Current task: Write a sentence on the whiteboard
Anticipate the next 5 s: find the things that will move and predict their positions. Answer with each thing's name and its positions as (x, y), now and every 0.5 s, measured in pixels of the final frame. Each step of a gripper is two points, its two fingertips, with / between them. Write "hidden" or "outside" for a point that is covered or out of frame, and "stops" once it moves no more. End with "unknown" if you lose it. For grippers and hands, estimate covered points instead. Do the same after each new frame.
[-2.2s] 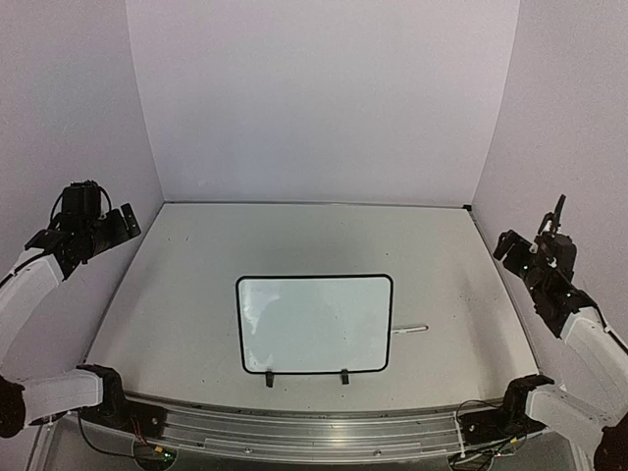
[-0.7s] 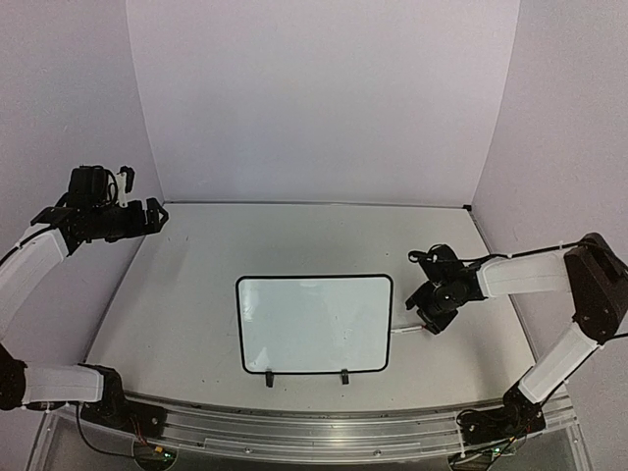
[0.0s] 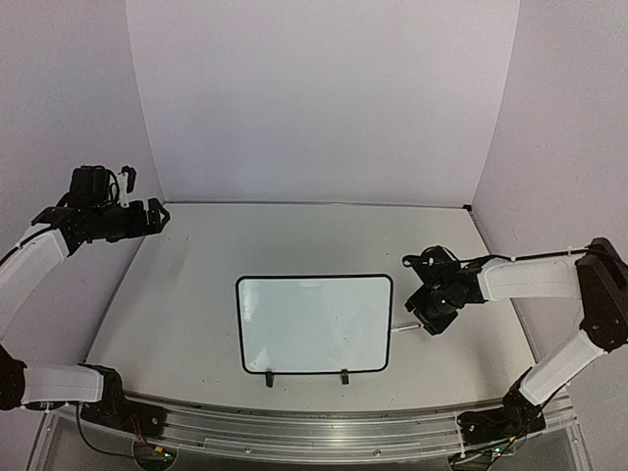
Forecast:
white marker pen: (399, 329) (388, 323) (386, 322) (388, 321) (395, 317) (416, 284) (436, 239) (363, 223) (339, 210) (334, 209) (339, 218)
red marker cap: hidden hidden hidden hidden (391, 330) (409, 301) (429, 260) (357, 250) (329, 235) (324, 235) (329, 245)
left gripper: (170, 217)/(168, 215) (171, 217)/(169, 215) (172, 218)/(170, 216) (173, 219)/(171, 217) (174, 220)/(172, 218) (187, 206)/(185, 204) (210, 189)/(207, 187) (287, 220)/(274, 209) (323, 233)/(308, 221) (330, 242)/(320, 233) (332, 246)/(329, 243)
right gripper: (421, 326)/(406, 308) (400, 318)/(392, 308) (398, 316)/(392, 310) (397, 313)/(393, 309) (403, 307)/(399, 304) (421, 270)/(418, 267) (438, 220)/(436, 215) (365, 192)/(369, 190) (345, 177)/(349, 176) (342, 177)/(347, 178) (346, 187)/(351, 187)

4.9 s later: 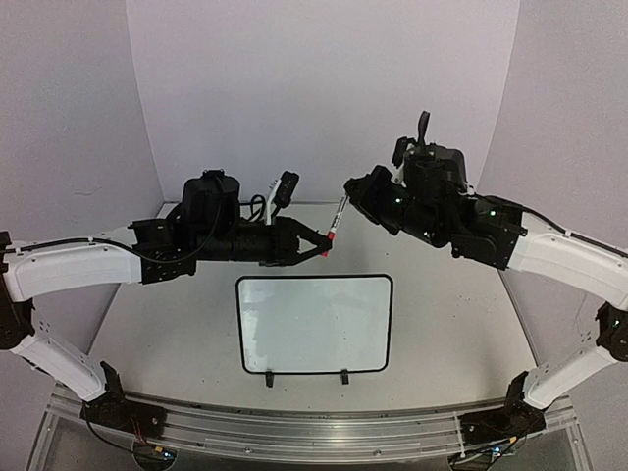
white marker pen: (338, 217) (343, 220) (343, 224) (328, 245) (328, 276) (329, 287) (329, 288) (329, 291) (345, 274) (387, 230) (416, 226)
red marker cap: (328, 244) (332, 247) (331, 251) (303, 273) (297, 299) (298, 307) (298, 307) (298, 312) (288, 305) (263, 281) (219, 263)
left gripper: (331, 245)/(328, 242) (337, 251)/(333, 247) (336, 258)/(333, 254) (304, 284)/(303, 279) (295, 311)/(295, 305) (296, 318)/(296, 312) (296, 318)/(296, 312) (296, 322)/(296, 316) (286, 315)/(286, 310) (263, 292)/(262, 287) (222, 272)/(219, 268)
right gripper: (345, 186)/(350, 186) (350, 189)/(355, 189) (354, 187)/(360, 190) (340, 204)/(356, 213) (321, 255)/(339, 260) (313, 277)/(326, 280) (312, 285)/(318, 289) (314, 293)/(317, 295) (334, 276)/(337, 279) (383, 226)/(385, 229) (410, 223)/(412, 225)

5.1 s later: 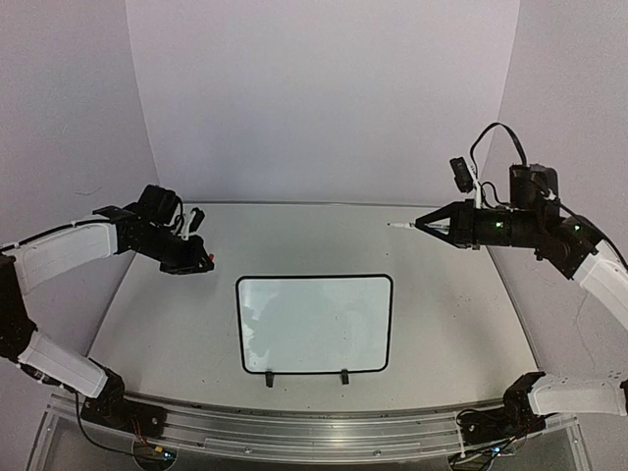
white marker pen: (422, 227) (424, 241) (424, 244) (412, 252) (376, 249) (326, 280) (283, 307) (275, 298) stops
red marker cap: (210, 259) hidden (227, 290) stops
left gripper: (213, 268)/(210, 265) (219, 287)/(214, 286) (229, 289)/(208, 288) (221, 255)/(198, 253) (223, 253)/(213, 244) (231, 272)/(225, 261) (239, 289)/(236, 280) (240, 290)/(239, 286) stops
right gripper: (415, 224)/(417, 226) (416, 237)/(418, 239) (416, 241)/(418, 243) (403, 249)/(405, 251) (368, 246)/(370, 248) (319, 278)/(321, 277) (275, 305)/(278, 302) (267, 297)/(271, 293) stops

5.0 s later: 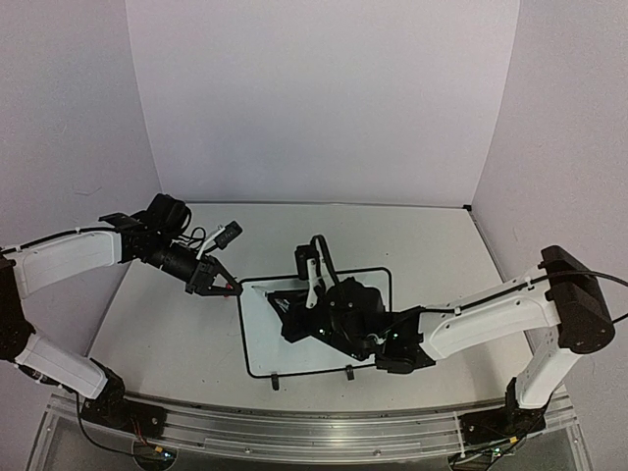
white marker pen: (275, 297) (269, 308) (269, 314) (274, 314) (284, 309) (290, 305) (290, 301) (284, 298) (283, 302) stops
right gripper: (267, 295)/(271, 291) (262, 305)/(266, 301) (262, 312)/(266, 308) (267, 312)/(271, 308) (276, 308)/(280, 304) (283, 305)/(286, 301) (283, 301)/(286, 297) (277, 298)/(280, 294) (276, 302)/(279, 298) stops

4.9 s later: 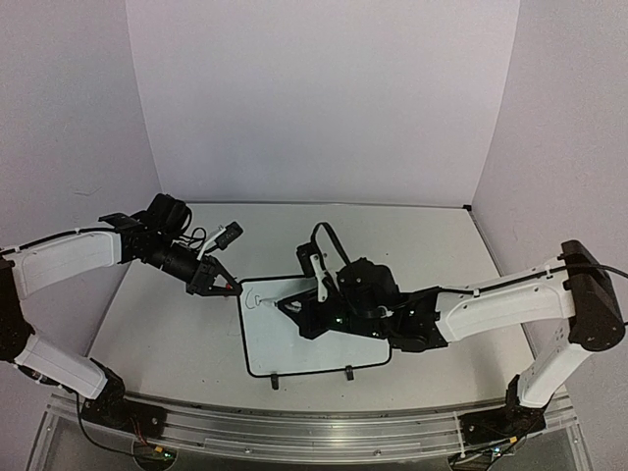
white marker pen: (283, 305) (285, 301) (285, 298) (287, 297) (287, 300) (291, 300) (296, 300) (298, 300) (299, 306) (300, 307) (305, 302)
right gripper: (277, 305)/(280, 301) (278, 301)/(281, 297) (278, 298)/(281, 294) (281, 297)/(284, 294) (281, 300)/(284, 296) (284, 300)/(287, 296) (289, 300)/(292, 296) (292, 300)/(295, 296) (292, 306)/(295, 302) (293, 306)/(296, 302) (299, 302)/(301, 298)

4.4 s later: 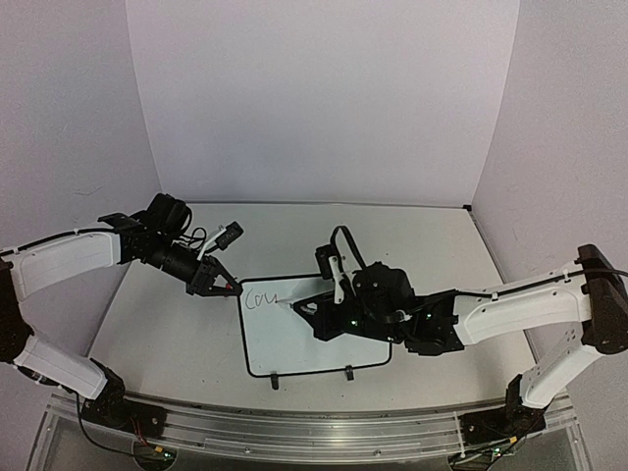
white marker pen: (299, 307) (305, 303) (310, 298) (308, 300) (303, 298) (301, 296) (304, 302) (303, 306) (302, 309) (303, 306) (310, 303)
right gripper: (292, 306)/(295, 302) (298, 302)/(301, 298) (303, 298)/(306, 294) (302, 299)/(305, 295) (296, 298)/(299, 294) (294, 296)/(297, 292) (296, 302)/(299, 298) (296, 305)/(299, 301) (295, 308)/(298, 304) (296, 305)/(299, 302) (303, 302)/(306, 298)

